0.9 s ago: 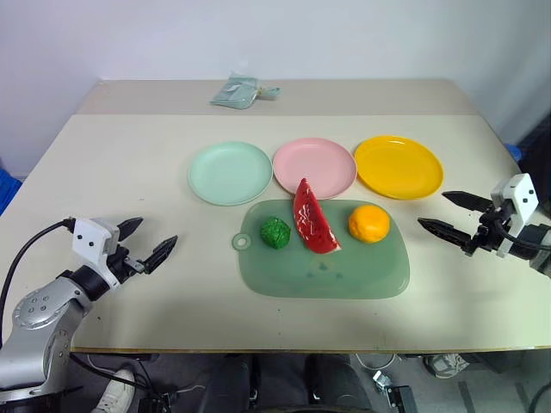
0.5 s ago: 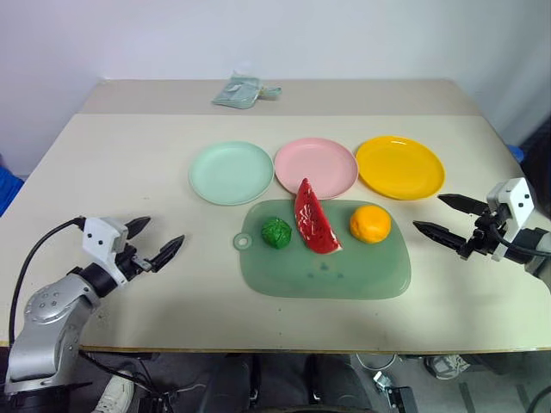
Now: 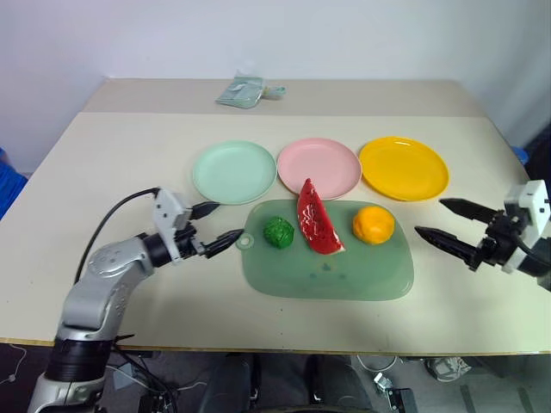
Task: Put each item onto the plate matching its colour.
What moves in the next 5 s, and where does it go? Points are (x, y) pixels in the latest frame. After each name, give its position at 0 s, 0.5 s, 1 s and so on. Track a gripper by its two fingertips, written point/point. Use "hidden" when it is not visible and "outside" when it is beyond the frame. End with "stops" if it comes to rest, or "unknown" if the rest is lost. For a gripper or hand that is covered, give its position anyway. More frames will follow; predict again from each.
green toy vegetable: (277, 232) (277, 232) (262, 207) (247, 182) (220, 146) (231, 161) (233, 163) (228, 164) stops
red watermelon slice: (315, 221) (315, 221) (315, 221) (315, 221) (315, 221) (315, 221) (315, 221) (315, 221) (311, 220) (304, 204) (307, 161)
left gripper: (220, 203)/(244, 230) (262, 213)/(279, 246) (248, 192)/(266, 219) (235, 172)/(254, 191) (209, 141)/(232, 149) (219, 159)/(242, 164) (194, 164)/(223, 179) (223, 195)/(247, 224) (243, 212)/(262, 248) (238, 218)/(257, 254) (238, 214)/(258, 249)
right gripper: (439, 200)/(414, 227) (430, 209)/(406, 244) (423, 206)/(401, 243) (417, 204)/(395, 242) (403, 194)/(381, 234) (395, 199)/(374, 236) (373, 185)/(349, 217) (344, 187)/(319, 217) (317, 205)/(295, 225) (319, 190)/(307, 202) (309, 144)/(313, 167)

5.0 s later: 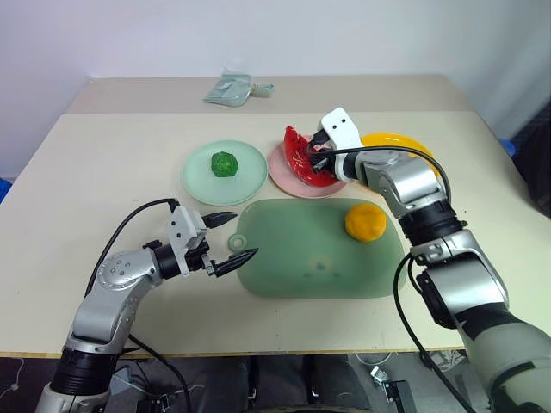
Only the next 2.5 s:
yellow-orange round fruit: (370, 224) (370, 224) (370, 224) (366, 211) (387, 170) (397, 164)
left gripper: (238, 214)/(258, 249) (246, 219)/(265, 255) (253, 224)/(272, 262) (245, 227)/(264, 263) (236, 223)/(258, 258) (228, 220)/(252, 254)
right gripper: (309, 144)/(313, 167) (348, 170)/(337, 197) (387, 197)/(362, 226) (381, 197)/(355, 219) (392, 158)/(373, 178) (425, 158)/(397, 182)

